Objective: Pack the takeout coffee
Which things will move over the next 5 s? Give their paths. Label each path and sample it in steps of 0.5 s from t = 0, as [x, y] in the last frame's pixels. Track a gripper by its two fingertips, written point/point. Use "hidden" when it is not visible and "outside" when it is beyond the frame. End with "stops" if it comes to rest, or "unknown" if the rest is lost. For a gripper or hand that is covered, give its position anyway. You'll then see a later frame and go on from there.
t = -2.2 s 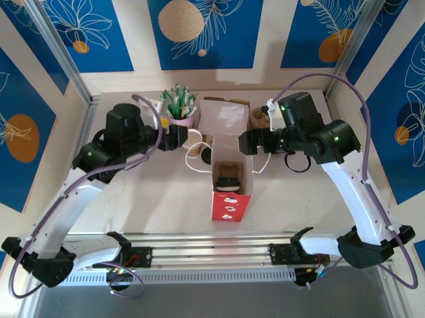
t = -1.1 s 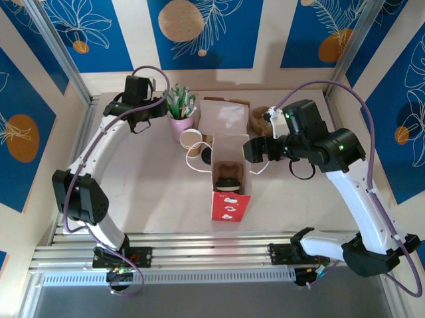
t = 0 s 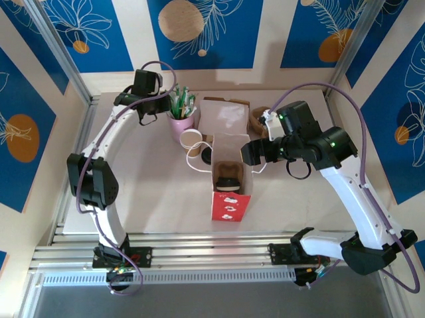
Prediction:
white wrapped straw: [175, 113] [174, 111] [167, 105] [156, 93] [184, 107] [223, 142] [226, 158] [222, 180] stops
robot's left gripper: [163, 104]/[168, 104] [165, 100]/[165, 100] [159, 92]/[159, 92] [137, 76]/[137, 76] [158, 91]/[158, 91] [216, 125]/[216, 125] [221, 133]/[228, 139] [205, 118]/[222, 133] [150, 123]/[179, 141] [144, 133]/[173, 150] [146, 134]/[174, 151]
robot's right gripper: [245, 154]/[267, 148] [246, 155]/[268, 149] [247, 155]/[269, 149] [250, 148]/[272, 144] [259, 134]/[281, 135] [264, 124]/[284, 128] [257, 115]/[276, 121] [242, 101]/[261, 107] [222, 111]/[240, 113] [224, 125]/[238, 125] [229, 124]/[233, 124]

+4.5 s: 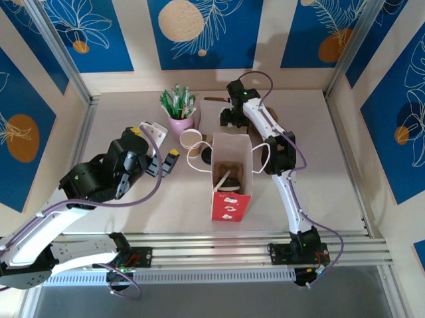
white paper napkin: [223, 119] [223, 119] [224, 109] [233, 88] [242, 96] [225, 147] [225, 157] stops
robot's left gripper: [144, 133]/[173, 150] [146, 134]/[174, 151] [146, 135]/[174, 152] [144, 141]/[172, 157] [145, 141]/[173, 155] [142, 146]/[168, 157] [143, 148]/[170, 160] [146, 149]/[171, 162] stops
robot's right gripper: [225, 125]/[238, 125] [229, 124]/[233, 124] [232, 110]/[232, 110] [246, 86]/[246, 86] [253, 102]/[253, 102] [240, 150]/[240, 150] [240, 161]/[240, 161] [236, 165]/[242, 163] [227, 163]/[235, 159] [229, 168]/[231, 167] [221, 149]/[231, 146]

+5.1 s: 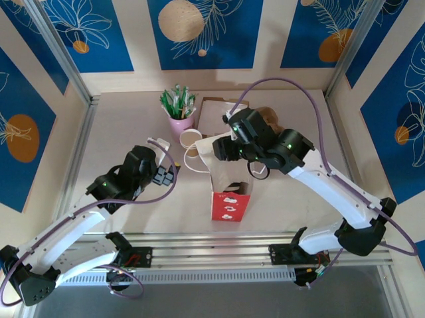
white paper napkin: [224, 160] [221, 162] [227, 163] [229, 162] [231, 172] [235, 173] [237, 171] stops
robot's left gripper: [149, 150]/[174, 163] [149, 150]/[174, 163] [149, 151]/[174, 163] [149, 151]/[174, 163] [150, 151]/[174, 164] [150, 151]/[174, 164] [150, 151]/[174, 164] [145, 149]/[170, 160] [122, 149]/[150, 149] [109, 159]/[135, 154] [106, 161]/[131, 155]
robot's right gripper: [218, 146]/[231, 142] [204, 148]/[218, 142] [216, 147]/[222, 145] [223, 144]/[223, 144] [228, 163]/[228, 163] [224, 147]/[237, 144] [223, 153]/[233, 151] [229, 134]/[248, 130] [273, 133]/[300, 134] [292, 144]/[315, 153] [287, 142]/[309, 150]

